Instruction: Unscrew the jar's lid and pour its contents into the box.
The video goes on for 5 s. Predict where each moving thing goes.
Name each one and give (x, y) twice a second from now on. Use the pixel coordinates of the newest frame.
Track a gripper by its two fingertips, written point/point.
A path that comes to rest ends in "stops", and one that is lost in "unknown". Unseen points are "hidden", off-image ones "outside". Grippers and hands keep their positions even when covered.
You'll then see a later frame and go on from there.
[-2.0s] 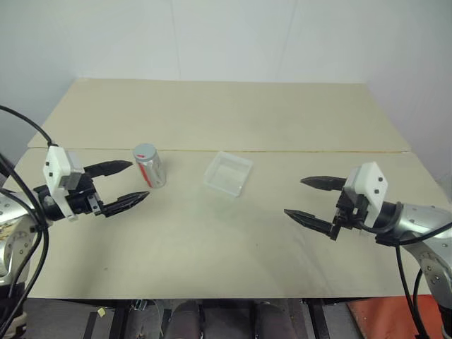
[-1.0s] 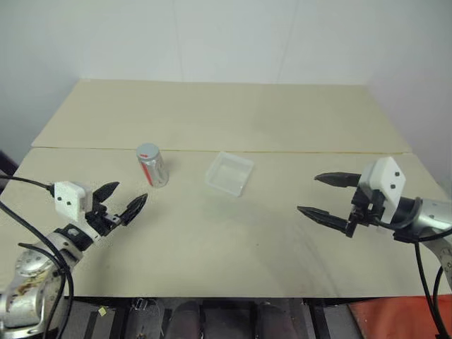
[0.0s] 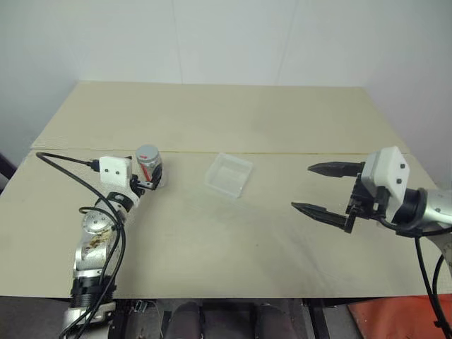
silver can-shaped jar: (153, 169) (154, 169) (155, 169) (172, 153) (203, 163) (206, 173) (207, 184) (201, 186) (197, 177) (194, 168) (189, 168)
gray lid with red arrow: (147, 154) (148, 153) (150, 154) (167, 133) (201, 141) (205, 152) (205, 162) (200, 165) (196, 157) (192, 149) (187, 148)
left gripper: (131, 156)/(161, 163) (139, 154)/(169, 159) (148, 155)/(167, 160) (181, 141)/(194, 152) (218, 156)/(222, 172) (224, 169)/(225, 185) (226, 183)/(224, 200) (222, 186)/(219, 203) (217, 174)/(215, 191) (213, 163)/(212, 179) (208, 160)/(208, 176)
right gripper: (307, 168)/(291, 203) (310, 166)/(293, 202) (308, 168)/(292, 206) (290, 140)/(273, 179) (221, 109)/(203, 143) (207, 131)/(198, 162) (198, 146)/(201, 177) (191, 151)/(197, 180) (194, 140)/(186, 167) (197, 129)/(176, 154) (216, 129)/(192, 151)

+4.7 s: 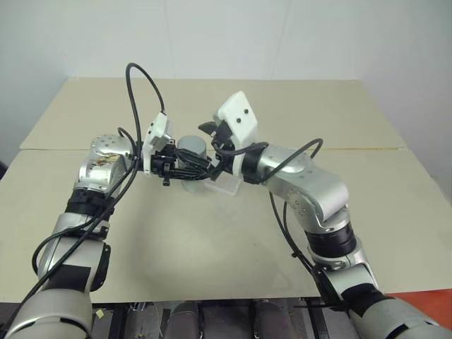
gray lid with red arrow: (191, 147) (184, 148) (182, 148) (184, 145) stops
right gripper: (198, 127)/(174, 150) (228, 130)/(204, 151) (233, 131)/(209, 152) (221, 131)/(197, 154) (225, 126)/(201, 148) (213, 125)/(189, 148) (202, 125)/(177, 148) (198, 127)/(175, 151) (201, 127)/(178, 154) (204, 128)/(182, 156) (198, 129)/(175, 153)

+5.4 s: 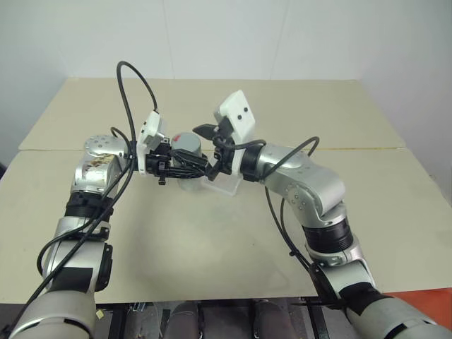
silver can-shaped jar: (188, 164) (187, 164) (183, 171) (177, 179) (181, 160) (193, 139) (218, 123) (230, 131) (221, 123) (190, 128) (188, 157)
gray lid with red arrow: (186, 143) (186, 143) (210, 140) (241, 137) (293, 170) (295, 182) (298, 184) (303, 185) (303, 185) (298, 184) (298, 184)
left gripper: (208, 157)/(206, 173) (207, 157)/(206, 172) (203, 164)/(202, 180) (197, 172)/(197, 189) (198, 151)/(202, 167) (204, 132)/(212, 141) (221, 124)/(231, 112) (241, 135)/(250, 128) (229, 124)/(240, 119) (183, 120)/(204, 126) (180, 147)/(204, 154)
right gripper: (192, 130)/(169, 152) (185, 133)/(169, 150) (209, 130)/(194, 147) (239, 126)/(227, 144) (293, 162)/(279, 168) (302, 164)/(280, 175) (292, 152)/(275, 174) (287, 150)/(272, 172) (287, 150)/(271, 172) (285, 151)/(270, 172) (284, 153)/(268, 174)

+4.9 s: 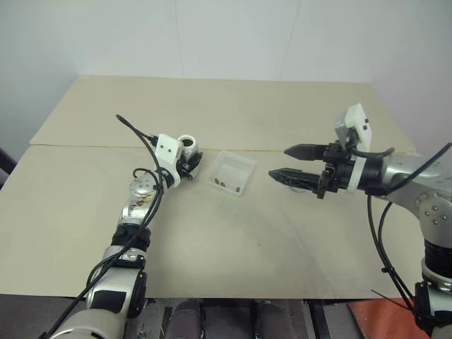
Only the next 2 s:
left gripper: (182, 147)/(203, 153) (175, 155)/(204, 164) (172, 165)/(194, 181) (166, 164)/(178, 191) (160, 164)/(162, 201)
right gripper: (284, 152)/(268, 173) (283, 156)/(267, 178) (286, 159)/(269, 182) (292, 162)/(275, 187) (299, 165)/(281, 192)

